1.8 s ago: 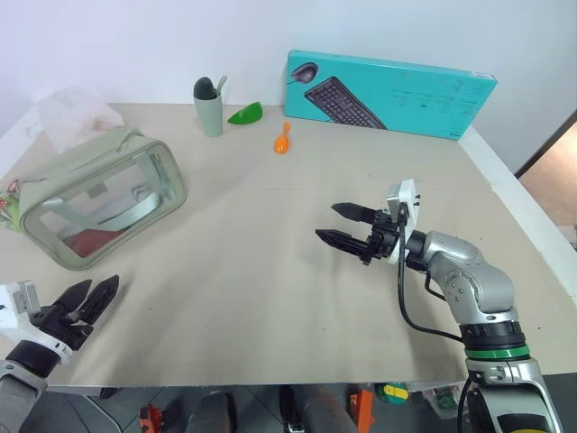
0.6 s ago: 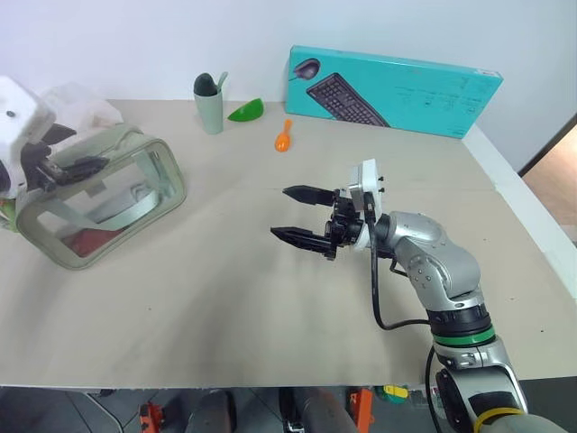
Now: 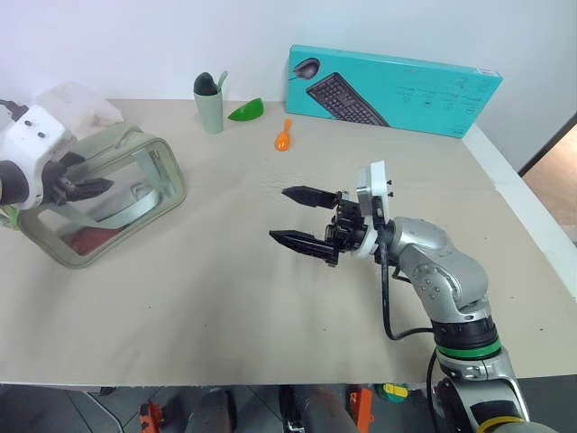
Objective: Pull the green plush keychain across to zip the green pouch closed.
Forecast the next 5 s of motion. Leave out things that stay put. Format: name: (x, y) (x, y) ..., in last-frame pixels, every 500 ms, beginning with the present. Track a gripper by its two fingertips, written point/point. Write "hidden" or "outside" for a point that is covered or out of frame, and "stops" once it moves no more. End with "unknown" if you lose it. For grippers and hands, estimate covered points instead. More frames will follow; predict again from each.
green zippered pouch: (101, 197) (105, 195) (155, 206) (205, 217) (241, 224) (238, 213) (237, 214) (239, 219) (240, 224) stops
green plush keychain: (6, 211) (14, 212) hidden hidden hidden (153, 171) (154, 178) (154, 187) (154, 196) stops
left gripper: (86, 160)/(114, 182) (106, 174)/(113, 178) (154, 188)/(163, 197) (202, 201)/(213, 216) (246, 205)/(248, 227) (193, 146)/(206, 166) (168, 159)/(182, 177) (157, 195)/(167, 210) (145, 231)/(152, 244) (131, 217)/(135, 223) (143, 209)/(145, 212)
right gripper: (281, 191)/(269, 233) (288, 178)/(271, 216) (326, 157)/(312, 200) (365, 136)/(352, 184) (353, 154)/(341, 201) (332, 178)/(321, 224) (324, 188)/(314, 228) (320, 195)/(311, 227) (316, 201)/(308, 226) (318, 214)/(310, 223) (318, 219)/(311, 227)

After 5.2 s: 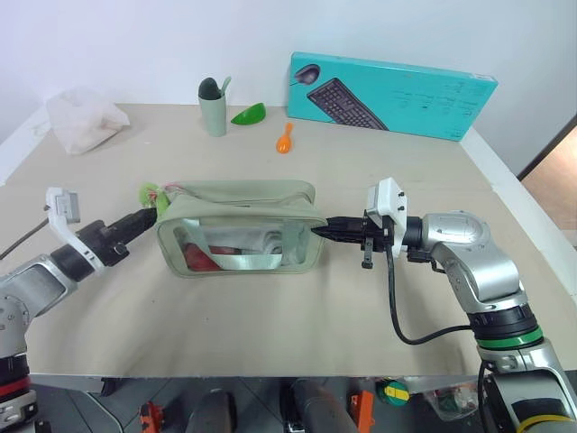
green zippered pouch: (242, 226) (242, 226) (242, 226) (242, 226) (241, 227) (242, 228) (245, 231) (250, 233) stops
green plush keychain: (153, 199) (153, 183) (206, 184) (223, 180) (217, 183) (218, 182) (219, 184) (225, 187) stops
left gripper: (154, 208)/(157, 212) (150, 187)/(153, 191) (198, 185)/(201, 188) (198, 174)/(215, 183) (137, 216)/(149, 221) (180, 229)/(184, 232) (185, 231)/(188, 233) (190, 235)/(193, 237) (193, 238)/(196, 241) stops
right gripper: (318, 222)/(311, 229) (319, 221)/(312, 229) (318, 222)/(310, 230) (318, 221)/(311, 229) (318, 221)/(311, 229) (319, 221)/(312, 229) (331, 180)/(320, 207) (308, 137)/(301, 184) (243, 162)/(248, 211) (226, 176)/(232, 214) (228, 195)/(229, 205)

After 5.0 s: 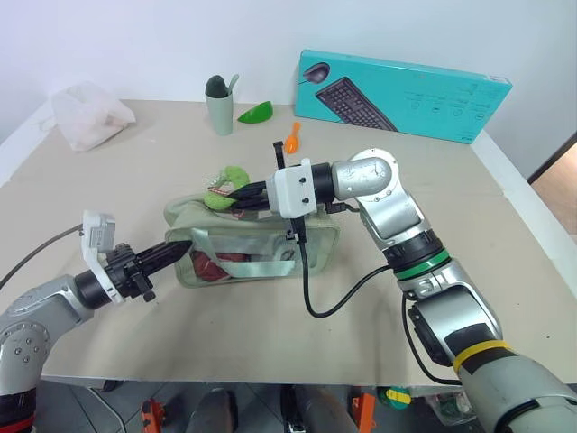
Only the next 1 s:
green plush keychain: (227, 189) (330, 160) hidden
right gripper: (228, 195)/(229, 205) (330, 158)/(328, 167) (334, 240)/(333, 246)

